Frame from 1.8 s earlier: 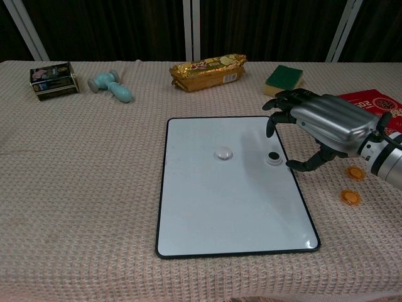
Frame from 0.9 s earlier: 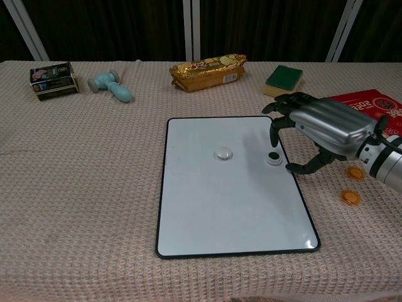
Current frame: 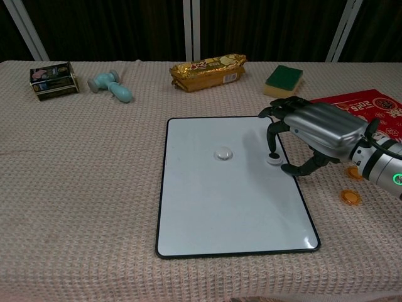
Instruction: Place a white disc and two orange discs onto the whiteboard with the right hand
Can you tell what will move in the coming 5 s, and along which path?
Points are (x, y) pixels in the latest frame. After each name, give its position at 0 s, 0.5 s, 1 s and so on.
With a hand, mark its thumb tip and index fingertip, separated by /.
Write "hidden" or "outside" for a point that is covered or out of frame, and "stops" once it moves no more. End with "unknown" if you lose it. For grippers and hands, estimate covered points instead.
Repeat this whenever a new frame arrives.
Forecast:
white disc: (274, 159) (275, 158) (275, 158) (273, 156) (273, 152) (278, 151) (281, 158) (275, 158) (265, 156) stops
right robot hand: (282, 167)/(273, 152) (281, 166)/(272, 152) (279, 165)/(272, 152) (275, 162)/(270, 151) (274, 156)/(270, 147) (279, 156)/(276, 147) (281, 163)/(278, 153) (279, 163)/(269, 149) (274, 164)/(254, 129) (275, 162)/(251, 119) (273, 164)/(255, 141)

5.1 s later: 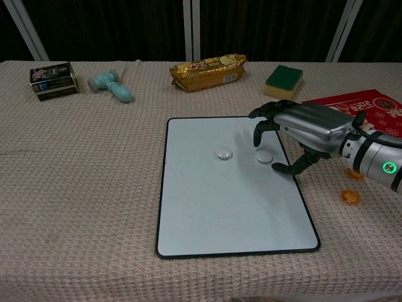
white disc: (264, 157) (264, 157) (258, 155) (246, 154) (241, 153) stops
right robot hand: (273, 165)/(256, 146) (271, 164)/(259, 149) (263, 162)/(254, 148) (251, 160)/(243, 147) (246, 159)/(238, 146) (246, 159)/(236, 147) (245, 158)/(235, 146) (248, 159)/(232, 120) (297, 146)/(268, 100) (372, 163)/(342, 130) (372, 179)/(350, 153)

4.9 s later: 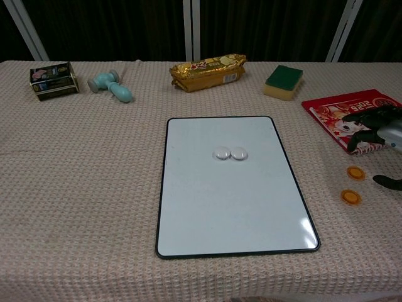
orange disc: (356, 173) (356, 173) (350, 167) (294, 164) (239, 169) (225, 173) stops
right robot hand: (374, 178)/(350, 151) (365, 182)/(348, 162) (355, 177)/(342, 161) (299, 173)/(286, 157) (245, 177)/(232, 163) (235, 178)/(205, 148) (290, 175)/(260, 146) (344, 186)/(317, 161) (368, 205)/(341, 180) (357, 208)/(338, 188) (354, 207)/(339, 190)

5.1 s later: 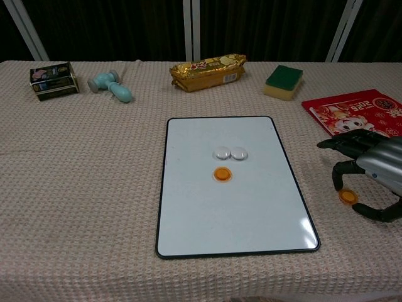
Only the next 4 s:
orange disc: (348, 196) (291, 178) (252, 171) (245, 174) (241, 173) stops
right robot hand: (353, 206)/(339, 190) (296, 187)/(283, 172) (257, 180)/(244, 165) (250, 181)/(237, 169) (246, 180)/(233, 169) (243, 180)/(231, 169) (243, 181)/(230, 170) (246, 180)/(227, 162) (251, 177)/(222, 148)

